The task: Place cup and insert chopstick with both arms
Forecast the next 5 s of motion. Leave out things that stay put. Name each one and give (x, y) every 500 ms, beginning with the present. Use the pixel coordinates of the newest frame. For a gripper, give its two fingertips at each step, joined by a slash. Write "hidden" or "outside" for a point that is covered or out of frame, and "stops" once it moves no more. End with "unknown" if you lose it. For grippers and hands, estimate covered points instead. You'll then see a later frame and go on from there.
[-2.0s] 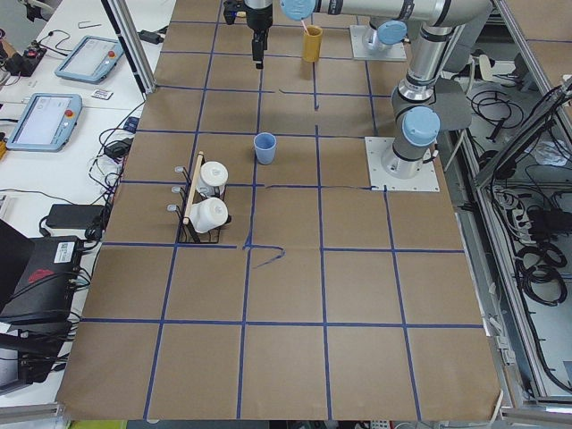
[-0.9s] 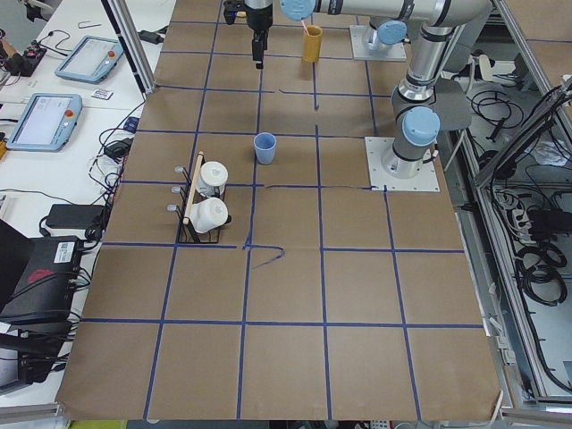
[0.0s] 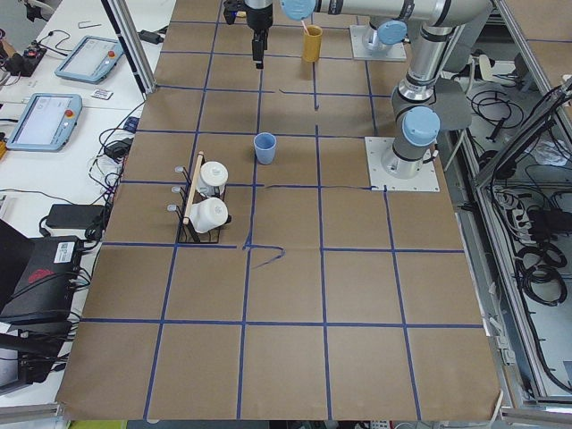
light blue cup: (265, 148) (265, 148) (265, 148) (265, 148) (265, 148) (265, 148) (265, 148) (263, 147) (259, 143) (256, 139) (255, 127)
left gripper: (259, 69)/(259, 63) (259, 69)/(259, 63) (259, 69)/(259, 63) (259, 70)/(259, 65) (256, 80)/(256, 74) (259, 97)/(258, 91) (263, 118)/(262, 112) (265, 131)/(263, 125) (260, 128)/(259, 123) (255, 126)/(255, 122) (254, 116)/(254, 112)

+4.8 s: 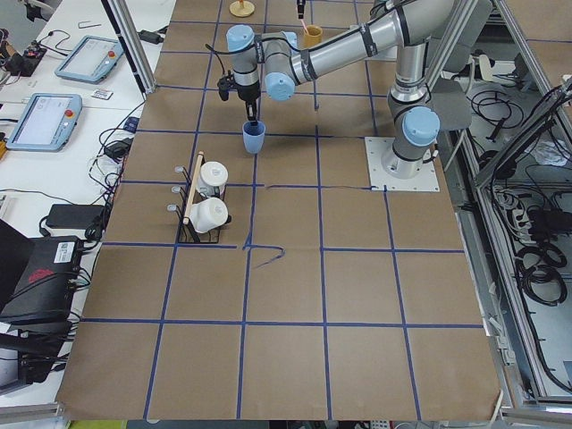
light blue cup: (254, 137) (255, 117) (257, 98) (258, 80) stops
pink chopstick: (307, 31) hidden hidden hidden hidden (307, 30) (308, 23) (309, 17) hidden hidden (252, 27)
left gripper: (253, 125)/(253, 121) (255, 106)/(255, 102) (257, 87)/(257, 83) (258, 69)/(259, 66) (251, 66)/(253, 62) (245, 55)/(248, 50) (256, 64)/(257, 59) (264, 73)/(264, 68) stops
right gripper: (301, 19)/(301, 15) (300, 18)/(300, 15) (299, 17)/(299, 14) (299, 16)/(299, 13) (299, 16)/(299, 13) (299, 14)/(299, 11) outside outside outside outside (249, 8)/(249, 6)

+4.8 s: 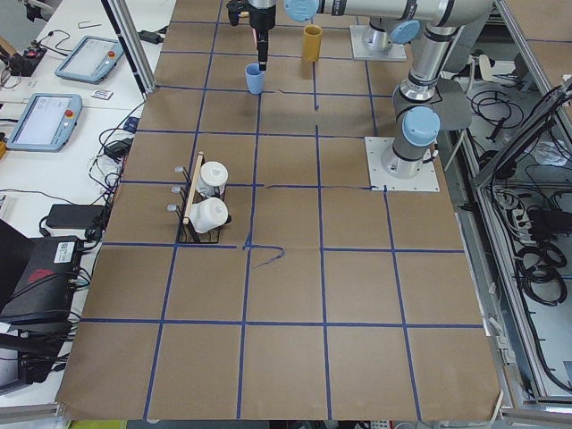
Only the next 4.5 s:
pink chopstick: (253, 23) (252, 32) (251, 40) (250, 49) (250, 59) stops
right gripper: (249, 4)/(249, 3) (248, 11)/(248, 10) (247, 18)/(248, 16) (246, 24)/(247, 22) (245, 19)/(246, 16) outside outside outside outside outside

